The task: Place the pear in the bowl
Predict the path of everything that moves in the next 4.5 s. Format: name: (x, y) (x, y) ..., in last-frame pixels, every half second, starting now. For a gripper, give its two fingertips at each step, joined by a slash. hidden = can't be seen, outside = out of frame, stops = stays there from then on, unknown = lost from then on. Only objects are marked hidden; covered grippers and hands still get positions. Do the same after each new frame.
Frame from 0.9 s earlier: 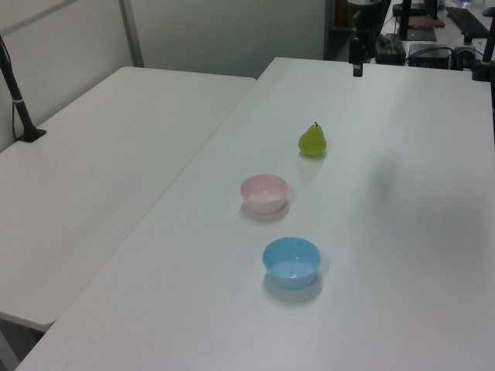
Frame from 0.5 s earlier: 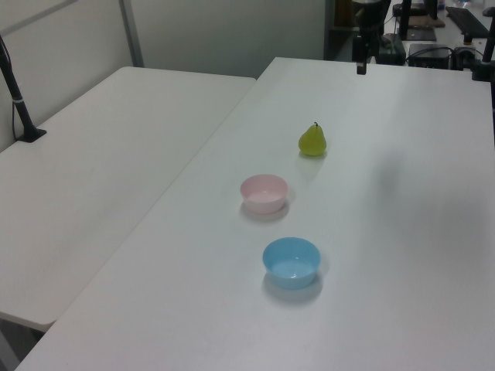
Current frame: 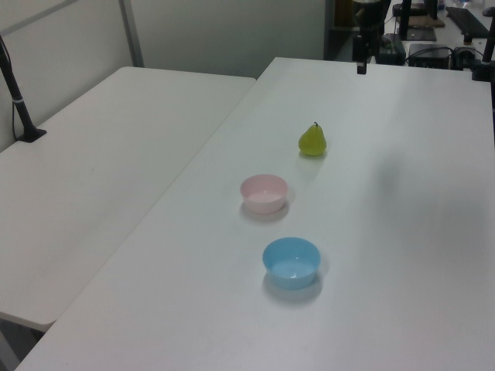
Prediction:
green pear: (312, 141) (312, 141) (312, 141) (312, 141) (312, 135) (315, 123) (298, 127) (273, 161) (266, 182) (260, 188)
gripper: (374, 57)/(362, 74) (366, 65)/(354, 82) (336, 105)/(325, 123) (316, 131)/(307, 150) (308, 137)/(300, 153) (309, 119)/(302, 131) (293, 123)/(284, 133) (267, 153)/(256, 164) (261, 178)/(249, 189) (263, 166)/(245, 183)

